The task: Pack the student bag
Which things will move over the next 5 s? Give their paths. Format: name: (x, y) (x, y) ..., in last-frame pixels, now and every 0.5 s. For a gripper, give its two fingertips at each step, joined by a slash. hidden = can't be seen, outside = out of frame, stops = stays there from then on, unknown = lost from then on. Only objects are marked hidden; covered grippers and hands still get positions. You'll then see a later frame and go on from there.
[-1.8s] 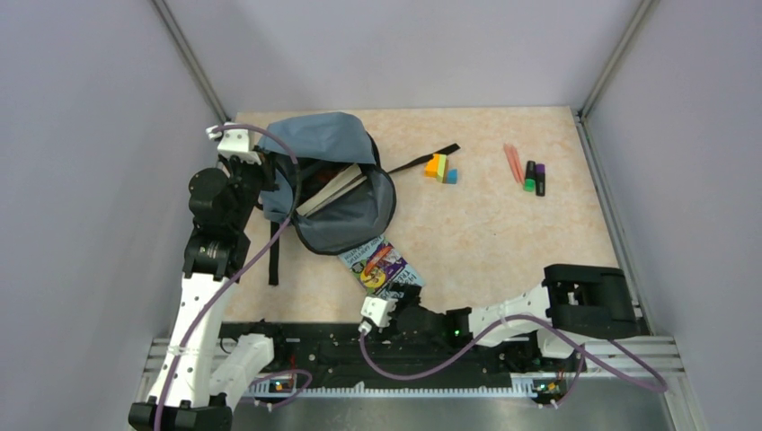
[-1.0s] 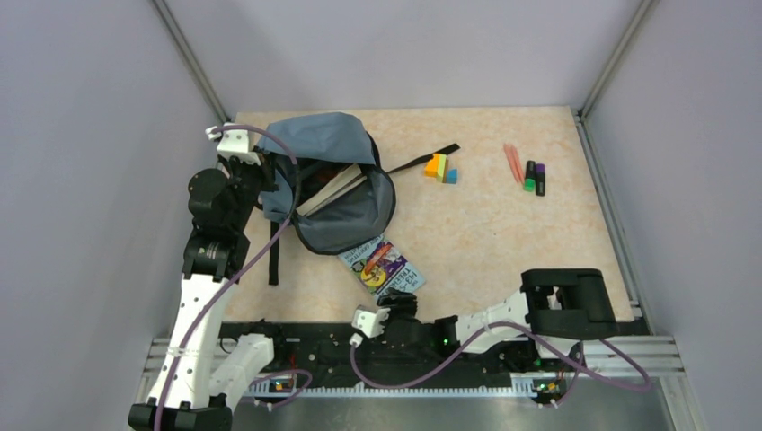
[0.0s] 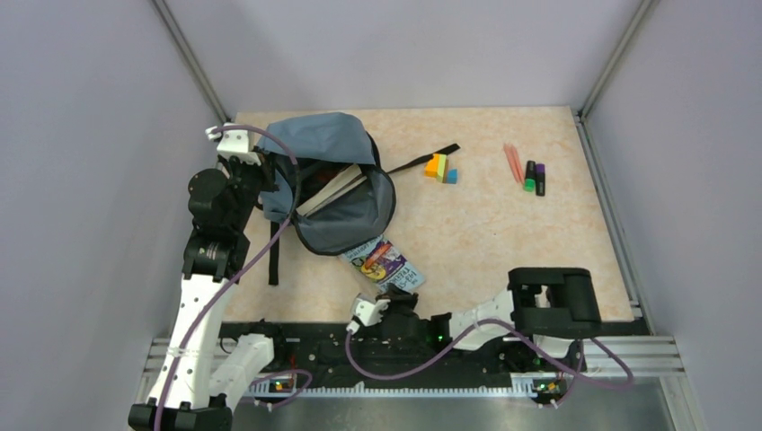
colourful paperback book with purple back cover: (383, 265) (377, 266) (377, 267) (379, 264) (375, 263) (380, 247) (380, 239) (376, 234) (373, 229) (371, 223) (365, 215)
robot's left gripper: (273, 149)/(273, 149) (273, 149)/(273, 149) (271, 149)/(288, 153) (280, 148)/(297, 154) (300, 152)/(320, 164) (310, 161)/(330, 177) (327, 209)/(341, 227) (350, 234)/(364, 247) (378, 244)/(403, 265) (375, 238)/(407, 255) (374, 235)/(396, 241)
robot's right gripper: (388, 283)/(388, 282) (392, 258)/(393, 257) (389, 240)/(390, 239) (381, 229)/(381, 228) (374, 226)/(375, 225) (358, 191)/(358, 190) (352, 181)/(352, 180) (348, 176)/(348, 176) (348, 175)/(348, 174) (351, 168)/(352, 168) (353, 167)/(354, 167)

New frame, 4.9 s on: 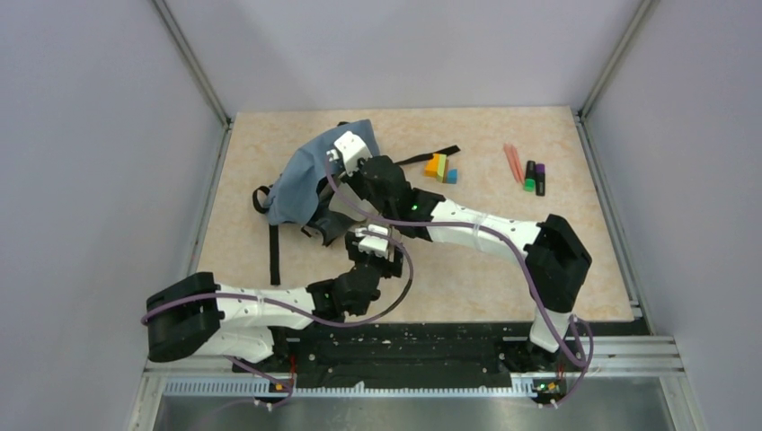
colourful paperback book with purple back cover: (366, 215) (361, 212) (369, 223) (377, 234) (384, 239) (385, 215) (389, 195) (390, 183) (385, 183) (379, 184) (370, 186)
robot's left gripper: (371, 235)/(400, 243) (368, 236)/(374, 238) (351, 230)/(356, 233) (366, 244)/(370, 248) (366, 243)/(370, 248) (334, 214)/(363, 228) (311, 199)/(345, 208) (308, 164)/(346, 173) (289, 127)/(327, 130) (290, 135)/(329, 141) (319, 153)/(322, 154)
robot's right gripper: (353, 167)/(353, 166) (344, 180)/(367, 157) (403, 182)/(421, 153) (402, 231)/(405, 198) (386, 232)/(386, 228) (388, 204)/(390, 199) (396, 173)/(400, 169) (395, 166)/(399, 162) (389, 169)/(393, 165) (381, 173)/(384, 169) (379, 164)/(383, 163)

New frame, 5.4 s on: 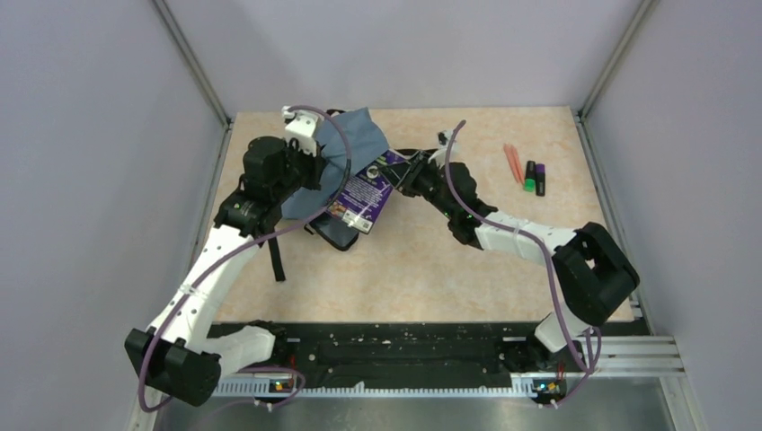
blue-grey backpack: (335, 176) (336, 186) (337, 189) stops
colourful paperback book with purple back cover: (367, 192) (368, 189) (368, 190) (358, 186) (343, 183) (336, 183) stops
robot's left gripper: (327, 160)/(327, 160) (327, 166)/(327, 166) (321, 170)/(321, 170) (322, 169)/(322, 169) (322, 170)/(322, 170) (326, 173)/(326, 173) (326, 174)/(326, 174) (318, 172)/(318, 172) (316, 171)/(316, 171) (315, 170)/(315, 170) (312, 158)/(312, 158)
robot's right gripper: (381, 167)/(384, 168) (384, 165)/(387, 167) (387, 173)/(390, 175) (363, 155)/(367, 157) (357, 170)/(360, 172) (339, 163)/(342, 165) (334, 183)/(353, 187) (374, 200)/(401, 198) (375, 214)/(402, 211) (379, 200)/(379, 200) (390, 129)/(391, 129)

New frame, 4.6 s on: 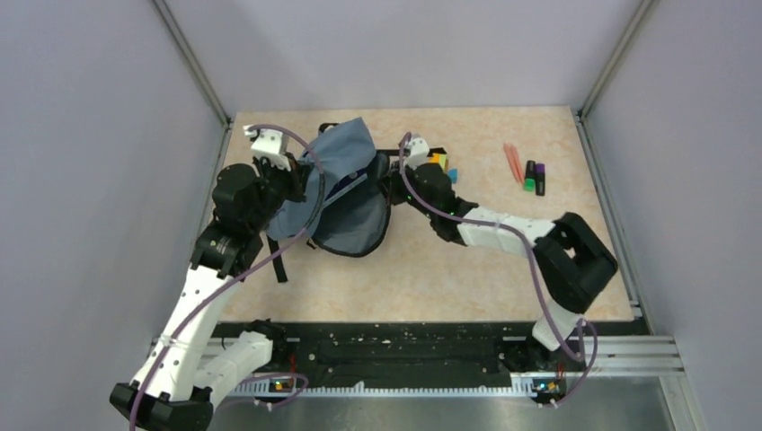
blue-grey backpack: (335, 191) (339, 192) (344, 193) (343, 192) (340, 194) (339, 192) (360, 197) (380, 211) (390, 223) stops
robot's left gripper: (310, 164)/(310, 164) (315, 162)/(315, 162) (306, 158)/(306, 158) (293, 155)/(293, 155) (292, 156)/(292, 156) (292, 156)/(292, 156) (296, 143)/(296, 143) (333, 149)/(333, 149) (338, 159)/(348, 167) (297, 207)/(320, 220) (335, 279)/(346, 282)
robot's right gripper: (376, 181)/(377, 181) (393, 155)/(395, 154) (417, 203)/(439, 201) (403, 220)/(416, 214) (391, 223)/(403, 216) (385, 212)/(389, 208) (388, 177)/(388, 176) (389, 159)/(389, 159) (411, 178)/(412, 178) stops

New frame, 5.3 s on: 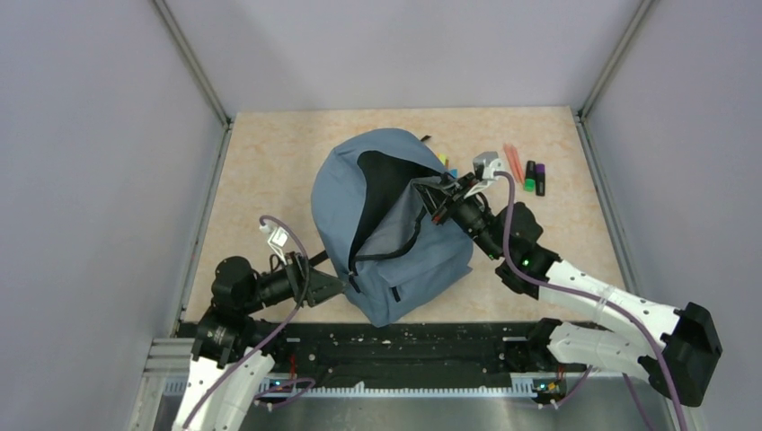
blue-grey backpack: (389, 224) (389, 224) (390, 224) (392, 223) (393, 223) (399, 218) (402, 207) (407, 203) (409, 205) (407, 209) (407, 216)
robot's left gripper: (342, 281)/(349, 283) (342, 282)/(349, 285) (345, 274)/(351, 276) (350, 271)/(356, 273) (367, 278)/(367, 278) (369, 243)/(369, 243) (372, 191)/(372, 191) (372, 178)/(372, 178) (365, 190)/(365, 190) (357, 194)/(366, 202) (327, 192)/(351, 209)
robot's right gripper: (414, 179)/(415, 179) (413, 179)/(413, 178) (412, 178)/(413, 178) (410, 178)/(410, 178) (410, 178)/(410, 177) (413, 176)/(413, 175) (407, 175)/(408, 174) (396, 191)/(420, 164) (387, 210)/(408, 170) (385, 191)/(402, 164) (387, 184)/(402, 161)

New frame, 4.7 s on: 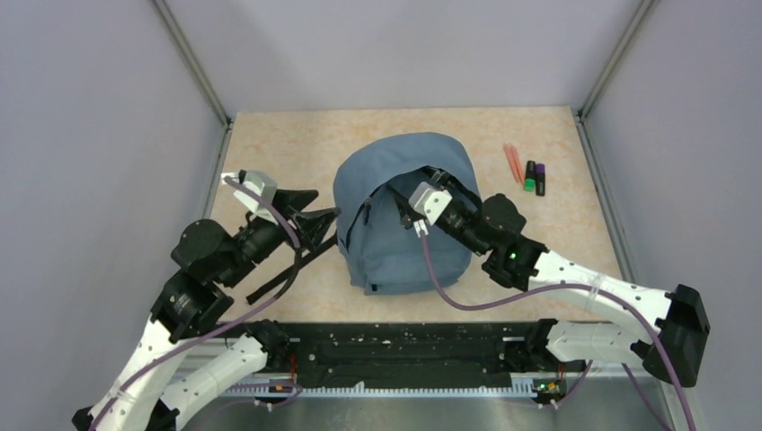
blue-grey backpack: (406, 212) (407, 220) (407, 219) (408, 217) (410, 216) (411, 215) (410, 208) (405, 197) (395, 193) (392, 191) (402, 191)
robot's left gripper: (320, 192)/(341, 207) (341, 200)/(364, 221) (350, 211)/(372, 237) (361, 214)/(361, 214) (361, 210)/(361, 210) (361, 210)/(361, 210) (359, 208)/(359, 208) (350, 166)/(350, 166) (333, 162)/(333, 162) (315, 158)/(341, 170) (372, 131)/(397, 165)
robot's right gripper: (388, 185)/(404, 160) (390, 178)/(392, 175) (391, 176)/(391, 175) (390, 177)/(393, 173) (397, 233)/(409, 208) (370, 220)/(378, 207) (365, 198)/(366, 197) (368, 151)/(369, 150) (398, 133)/(400, 132) (416, 142)/(417, 141) (413, 147)/(415, 146)

